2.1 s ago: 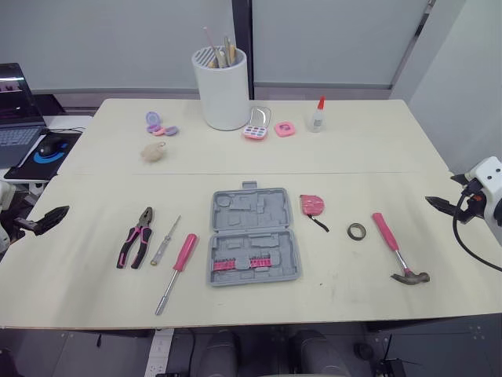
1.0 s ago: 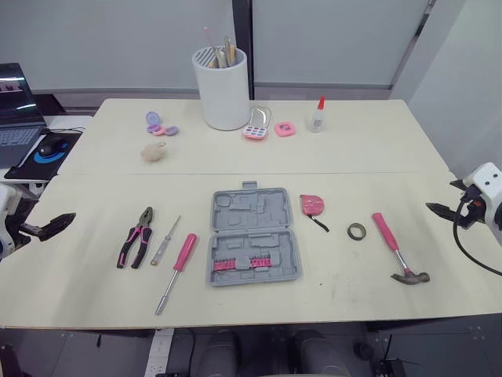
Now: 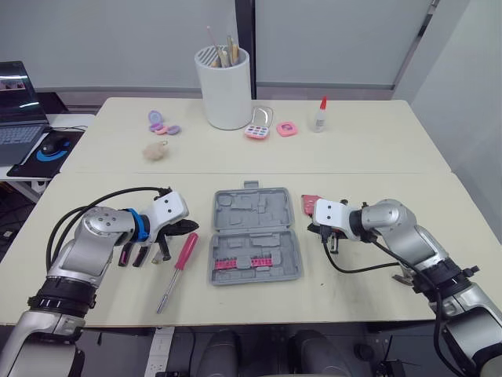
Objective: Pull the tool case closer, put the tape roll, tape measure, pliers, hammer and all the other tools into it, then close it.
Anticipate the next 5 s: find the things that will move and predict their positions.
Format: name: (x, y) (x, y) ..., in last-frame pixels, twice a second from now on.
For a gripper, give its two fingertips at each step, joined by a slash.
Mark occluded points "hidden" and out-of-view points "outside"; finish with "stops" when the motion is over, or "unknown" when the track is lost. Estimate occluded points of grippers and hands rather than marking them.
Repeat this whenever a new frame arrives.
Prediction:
grey plastic tool case: (253, 236) (253, 236) (253, 236) (259, 237) (264, 249) (265, 260) (265, 271) (264, 284) (264, 290) stops
left gripper: (196, 223)/(198, 227) (207, 227)/(209, 230) (214, 229)/(217, 232) (220, 229)/(223, 232) (225, 240)/(227, 242) (224, 251)/(226, 253) (223, 262)/(225, 264) (222, 273)/(224, 276) (221, 279)/(224, 281) (211, 275)/(214, 278) (186, 264)/(192, 270)
right gripper: (310, 225)/(307, 228) (302, 225)/(300, 228) (296, 228)/(294, 230) (296, 229)/(294, 232) (303, 242)/(300, 244) (304, 252)/(302, 254) (306, 262)/(304, 264) (307, 275)/(305, 277) (307, 280)/(305, 282) (321, 275)/(318, 278) (344, 260)/(341, 265)

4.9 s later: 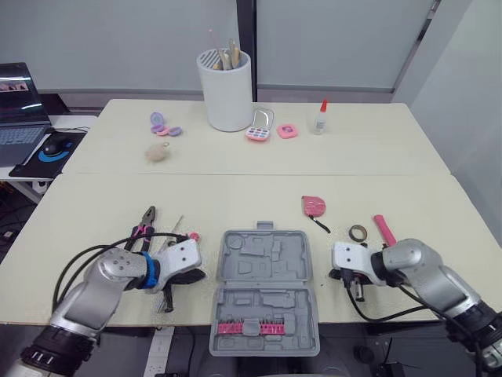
black tape roll: (357, 232) (357, 232) (357, 232) (357, 232) (357, 232) (357, 232) (356, 232) (355, 232) (277, 230) (249, 234) (233, 240)
left gripper: (203, 272)/(206, 275) (119, 231)/(133, 250) (110, 221)/(127, 240) (100, 211)/(121, 231) (147, 207)/(165, 234) (232, 207)/(242, 245) (300, 207)/(304, 254) (296, 208)/(302, 254) (225, 219)/(236, 256) (201, 223)/(212, 260) (188, 227)/(199, 263)
right gripper: (331, 272)/(329, 275) (395, 211)/(389, 225) (409, 214)/(400, 234) (424, 216)/(411, 243) (412, 220)/(400, 245) (382, 226)/(374, 243) (357, 230)/(352, 241) (352, 232)/(349, 236) (276, 230)/(272, 236) (248, 235)/(244, 241) (231, 241)/(227, 246)

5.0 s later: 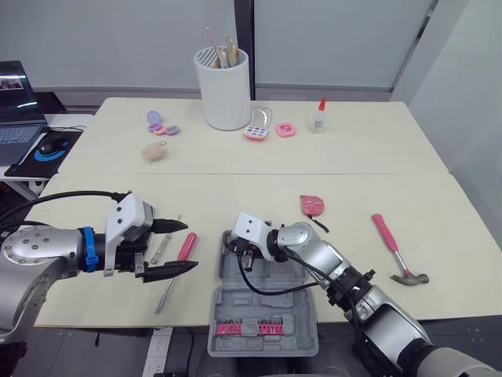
left gripper: (188, 227)/(199, 263) (187, 226)/(198, 262) (187, 222)/(198, 258) (188, 224)/(199, 260) (185, 224)/(196, 259) (154, 222)/(169, 252) (104, 220)/(125, 242) (72, 217)/(96, 234) (110, 198)/(132, 221) (192, 179)/(208, 211) (250, 190)/(261, 227)
right gripper: (231, 241)/(227, 246) (232, 242)/(228, 247) (231, 245)/(226, 252) (231, 237)/(227, 248) (232, 227)/(229, 239) (285, 217)/(279, 233) (372, 209)/(360, 230) (424, 203)/(408, 228) (407, 203)/(393, 229) (370, 202)/(354, 226) (334, 208)/(316, 226)

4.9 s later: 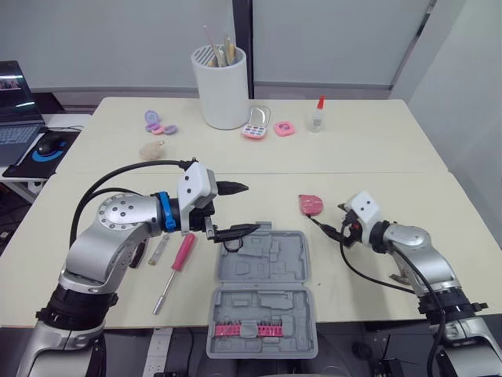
pink tape measure: (312, 206) (312, 206) (312, 206) (312, 206) (312, 206) (310, 205) (309, 204) (315, 214) (324, 226) (332, 244) (338, 268)
left gripper: (249, 188)/(260, 225) (250, 195)/(261, 232) (250, 193)/(260, 232) (250, 193)/(261, 232) (252, 193)/(262, 232) (252, 193)/(262, 231) (252, 192)/(263, 231) (258, 199)/(267, 239) (264, 207)/(273, 248) (269, 218)/(276, 261) (273, 234)/(277, 280)
right gripper: (338, 206)/(319, 225) (317, 216)/(305, 229) (310, 215)/(302, 226) (309, 218)/(307, 221) (313, 218)/(311, 221) (311, 217)/(308, 220) (309, 217)/(306, 220) (320, 227)/(317, 230) (335, 239)/(333, 242) (345, 256)/(342, 261) (347, 280)/(343, 292)

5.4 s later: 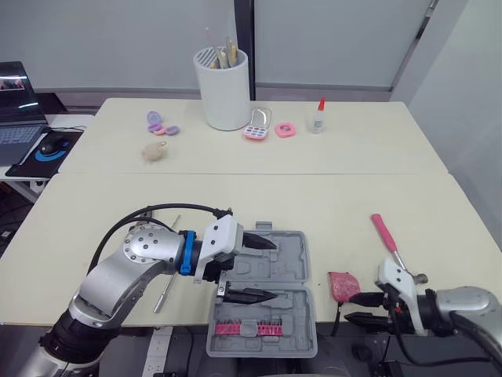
pink tape measure: (344, 287) (344, 287) (344, 287) (342, 283) (324, 263) (298, 247) (291, 246) stops
left gripper: (277, 247)/(278, 295) (286, 253)/(283, 305) (288, 257)/(284, 311) (284, 250)/(283, 302) (266, 240)/(269, 287) (246, 233)/(253, 277) (239, 233)/(246, 276) (238, 233)/(245, 275) (241, 226)/(248, 269) (239, 224)/(245, 265) (237, 223)/(243, 264)
right gripper: (348, 299)/(344, 317) (350, 276)/(351, 309) (344, 267)/(347, 304) (338, 266)/(340, 299) (322, 250)/(321, 278) (299, 236)/(296, 262) (292, 234)/(289, 259) (287, 226)/(286, 260) (281, 224)/(282, 260) (280, 230)/(281, 251) (281, 235)/(280, 246)

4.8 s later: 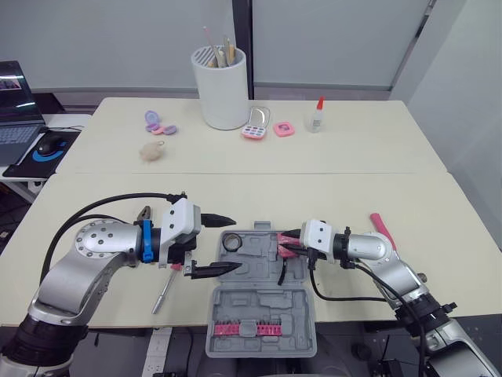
left gripper: (236, 223)/(242, 264) (238, 223)/(244, 265) (238, 225)/(243, 267) (148, 214)/(162, 244) (58, 202)/(82, 221) (58, 213)/(84, 231) (61, 246)/(92, 261) (75, 269)/(111, 276) (99, 238)/(135, 241) (119, 234)/(151, 236) (123, 234)/(155, 236)
right gripper: (281, 233)/(280, 245) (282, 239)/(281, 247) (283, 239)/(282, 246) (358, 220)/(350, 236) (432, 201)/(419, 225) (409, 182)/(396, 208) (351, 160)/(343, 195) (285, 147)/(283, 191) (288, 154)/(282, 196) (292, 161)/(285, 203) (294, 163)/(287, 204)

